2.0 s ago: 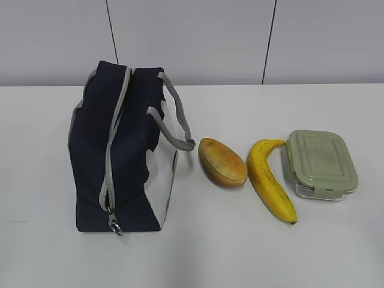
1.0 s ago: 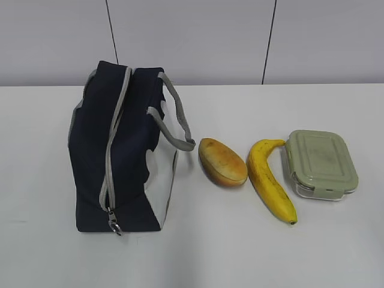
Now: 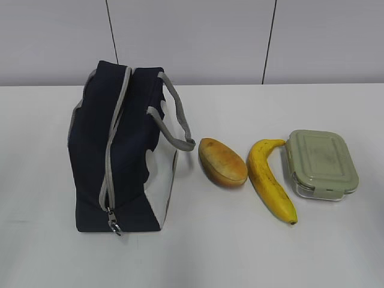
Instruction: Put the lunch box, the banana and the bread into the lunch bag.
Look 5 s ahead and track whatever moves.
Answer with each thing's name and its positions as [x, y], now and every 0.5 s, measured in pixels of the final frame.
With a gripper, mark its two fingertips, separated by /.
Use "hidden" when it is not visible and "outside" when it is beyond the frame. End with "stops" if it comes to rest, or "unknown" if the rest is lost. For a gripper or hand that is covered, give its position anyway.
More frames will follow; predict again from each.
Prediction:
green-lidded lunch box: [322, 164] [322, 164] [322, 164] [322, 164] [322, 164] [322, 164] [322, 164] [322, 164] [321, 164] [316, 163] [314, 163]
robot's right gripper: outside outside [382, 129]/outside [370, 147]/outside [357, 149]/[371, 168] [350, 143]/[362, 161] [351, 150]/[364, 168] [343, 152]/[358, 171] [328, 161]/[344, 179] [329, 162]/[341, 177] [329, 162]/[338, 174]

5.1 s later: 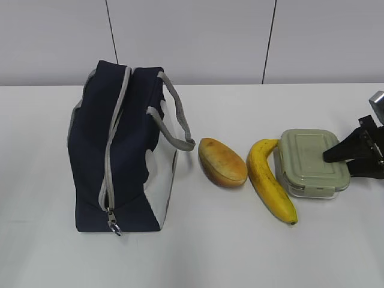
green-lidded lunch box: [314, 163] [315, 153] [298, 135] [262, 107] [217, 76] [180, 62] [168, 64] [176, 100] [140, 124] [132, 136] [131, 146]
navy zippered lunch bag: [122, 149] [122, 149] [122, 149] [122, 149] [122, 149] [123, 149] [127, 148] [132, 147] stops
robot's left gripper: outside outside outside outside/[6, 125] [60, 114]/[86, 114] [83, 117]/[84, 117] [96, 116]/[96, 116] [97, 115]/[97, 115] [101, 111]/[102, 111] stops
robot's right gripper: [329, 162]/[338, 174] [332, 155]/[342, 168] [315, 136]/[326, 149] [275, 102]/[286, 115] [233, 64]/[245, 79] [190, 58]/[204, 74] [183, 54]/[197, 70] [193, 89]/[209, 100] [146, 120]/[164, 128] [131, 133]/[147, 143] [132, 145]/[147, 155]

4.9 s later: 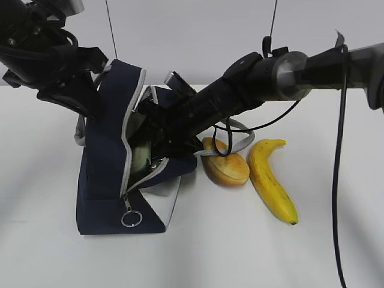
green-lidded lunch box: [131, 145] [131, 150] [133, 152] stops
robot's left gripper: [100, 113]/[101, 113] [98, 115]/[99, 114] [94, 116]/[95, 116] [93, 116]/[94, 116] [91, 116]/[92, 116] [89, 119]/[90, 119] stops
robot's right gripper: [132, 143]/[147, 153] [127, 145]/[149, 161] [128, 131]/[152, 147] [157, 101]/[184, 108] [203, 99]/[234, 99] [243, 159]/[276, 154] [261, 179]/[294, 172] [258, 190]/[289, 183] [254, 194]/[284, 187] [256, 198]/[283, 192] [264, 196]/[281, 192]

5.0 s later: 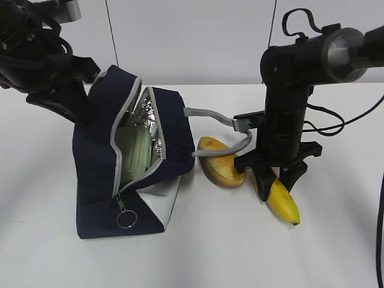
yellow banana: [274, 182] [285, 137] [213, 119] [155, 125] [139, 137] [131, 142] [127, 137] [126, 139] stops
robot's left gripper: [88, 120]/[89, 120] [88, 120]/[89, 120] [91, 120]/[92, 120] [94, 118]/[95, 118] [95, 116]/[96, 116] [96, 116]/[96, 116] [96, 116]/[97, 116] [96, 116]/[97, 116] [96, 116]/[97, 116] [96, 116]/[97, 116] [94, 119]/[95, 119]
robot's right gripper: [264, 198]/[281, 194] [275, 152]/[293, 147] [203, 125]/[220, 127] [141, 115]/[155, 123] [119, 151]/[134, 156] [116, 140]/[131, 144] [111, 144]/[126, 149] [125, 144]/[153, 147] [181, 117]/[204, 112] [237, 174]/[260, 163] [228, 169]/[251, 158]

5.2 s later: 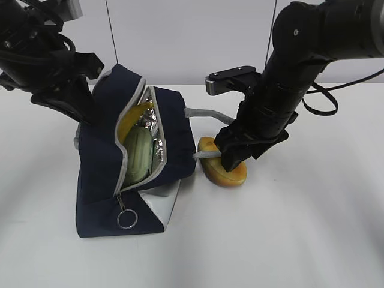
oval bread roll: [223, 161] [223, 161] [223, 161] [223, 161] [228, 164] [258, 158] [266, 132] [211, 114] [157, 114] [157, 124] [158, 133]
robot's right gripper: [227, 167]/[250, 156] [223, 171]/[252, 159] [217, 178]/[246, 166] [211, 174]/[238, 162] [222, 176]/[239, 168] [254, 168]/[271, 159] [286, 140]/[306, 133] [201, 112]/[219, 117] [156, 115]/[171, 126] [119, 128]/[136, 137] [123, 132]/[152, 144]

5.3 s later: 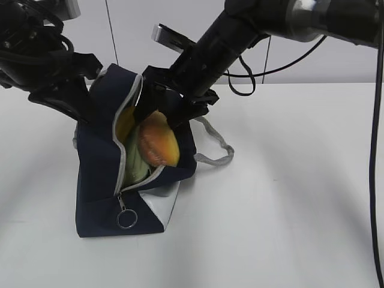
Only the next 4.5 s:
green-lidded lunch box: [136, 154] [136, 154] [136, 154] [136, 154] [136, 154] [145, 150] [159, 144] [177, 137] [196, 131] [194, 132]
yellow banana: [122, 142] [122, 142] [122, 142] [122, 142] [122, 142] [133, 133] [147, 124] [166, 119] [185, 113] [186, 114]
oval bread roll: [158, 139] [158, 139] [158, 139] [158, 139] [159, 139] [162, 131] [171, 123] [187, 117] [204, 112] [200, 112]
navy zippered lunch bag: [131, 152] [131, 152] [131, 152] [131, 152] [131, 152] [144, 142] [161, 132] [179, 123] [197, 115] [192, 119]
robot's left gripper: [90, 117]/[92, 117] [90, 117]/[92, 117] [88, 117]/[90, 117] [85, 117]/[87, 117] [85, 117]/[87, 117] [86, 116]/[87, 116] [125, 90]/[127, 90] [153, 70]/[155, 70] [158, 87]/[160, 87] [150, 95]/[167, 87]
robot's right gripper: [140, 118]/[168, 124] [173, 120]/[199, 119] [193, 120]/[216, 119] [185, 137]/[208, 138] [187, 140]/[197, 141] [193, 140]/[193, 140] [225, 88]/[225, 88] [245, 79]/[246, 78] [247, 78]/[247, 78] [220, 77]/[241, 76]

